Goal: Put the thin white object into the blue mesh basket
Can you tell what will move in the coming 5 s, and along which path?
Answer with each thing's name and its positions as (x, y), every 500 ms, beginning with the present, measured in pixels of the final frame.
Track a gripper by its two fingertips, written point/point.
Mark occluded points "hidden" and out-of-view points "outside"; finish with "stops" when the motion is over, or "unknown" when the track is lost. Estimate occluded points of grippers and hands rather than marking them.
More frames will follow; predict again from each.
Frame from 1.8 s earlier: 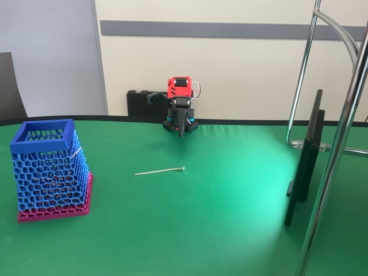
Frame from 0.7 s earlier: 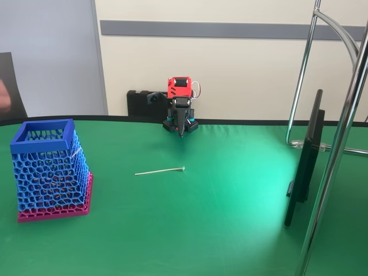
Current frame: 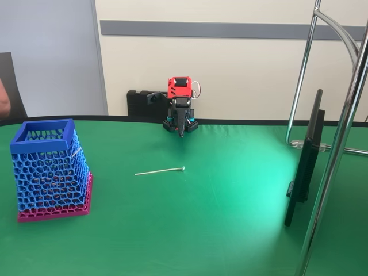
gripper: (181, 138)/(181, 138) (181, 139)/(181, 139) (181, 138)/(181, 138) (181, 140)/(181, 140) (179, 146)/(179, 146) (181, 153)/(179, 155) (182, 160)/(180, 163) (180, 165)/(178, 168) (180, 167)/(178, 170) stops

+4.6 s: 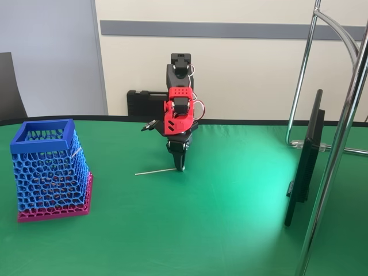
thin white wick with metal base: (160, 171) (160, 169) (160, 167) (154, 159) (143, 145) (132, 131) (112, 110) (82, 86) (56, 78) (41, 84) (35, 85)
gripper: (181, 168)/(179, 171) (181, 168)/(180, 170) (181, 168)/(180, 169) (177, 163)/(176, 164) (167, 153)/(167, 154) (158, 138)/(158, 137) (140, 118)/(140, 118) (102, 94)/(102, 93) (79, 93)/(79, 92) (62, 103)/(61, 102) (57, 103)/(57, 102)

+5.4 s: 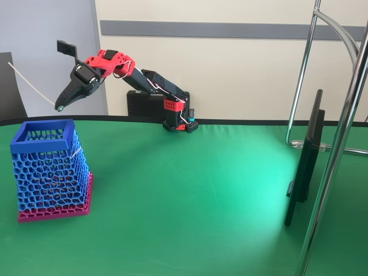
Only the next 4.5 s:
gripper: (55, 109)/(55, 108) (49, 111)/(47, 102) (60, 99)/(58, 91) (96, 88)/(96, 87) (142, 100)/(142, 100) (173, 123)/(173, 123) (176, 137)/(176, 137) stops

